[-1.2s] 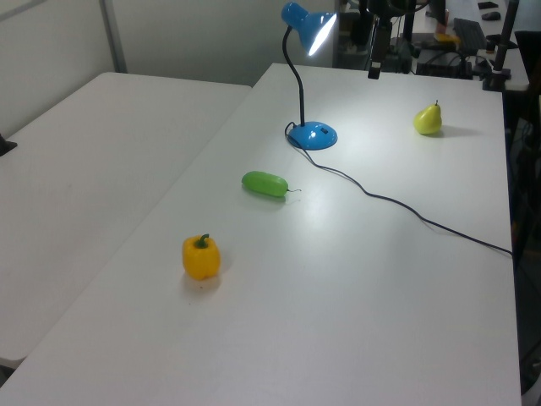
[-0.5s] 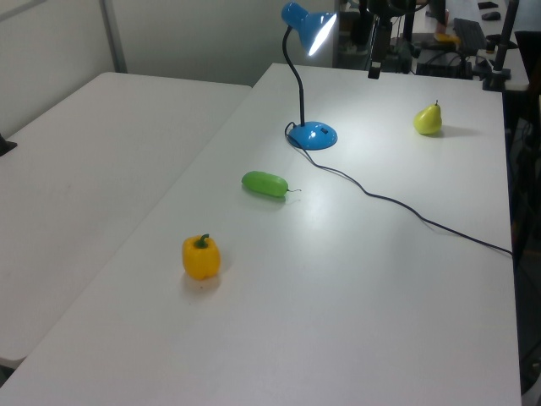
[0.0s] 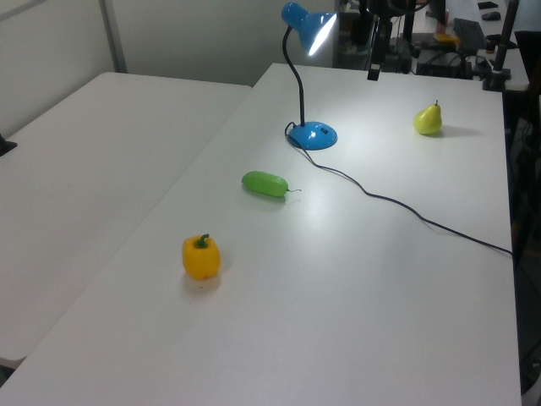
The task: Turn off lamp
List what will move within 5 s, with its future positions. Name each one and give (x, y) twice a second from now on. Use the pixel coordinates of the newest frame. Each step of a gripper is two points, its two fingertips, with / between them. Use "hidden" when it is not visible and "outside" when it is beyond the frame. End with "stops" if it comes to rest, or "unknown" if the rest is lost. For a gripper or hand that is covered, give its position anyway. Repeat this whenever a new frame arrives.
gripper: (373, 71)/(372, 79) (372, 77)/(372, 77) (372, 78)/(372, 78) (373, 76)/(373, 76) (380, 74)/(380, 74) (378, 75)/(378, 75) (364, 88)/(364, 88) (350, 101)/(350, 101) (337, 113)/(337, 113) (329, 122)/(329, 122) (327, 128)/(327, 128)

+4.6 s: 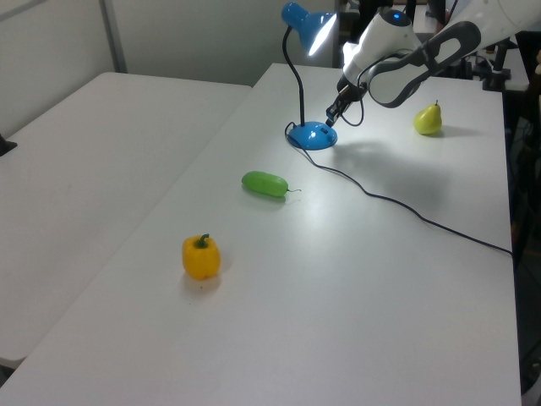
gripper: (329, 125)/(329, 125) (327, 130)/(327, 130) (326, 130)/(326, 130) (326, 131)/(326, 131) (326, 131)/(326, 131) (326, 132)/(326, 133) (328, 134)/(328, 134) (350, 134)/(350, 135) (391, 113)/(388, 117) (420, 64)/(412, 76) (417, 42)/(404, 51)

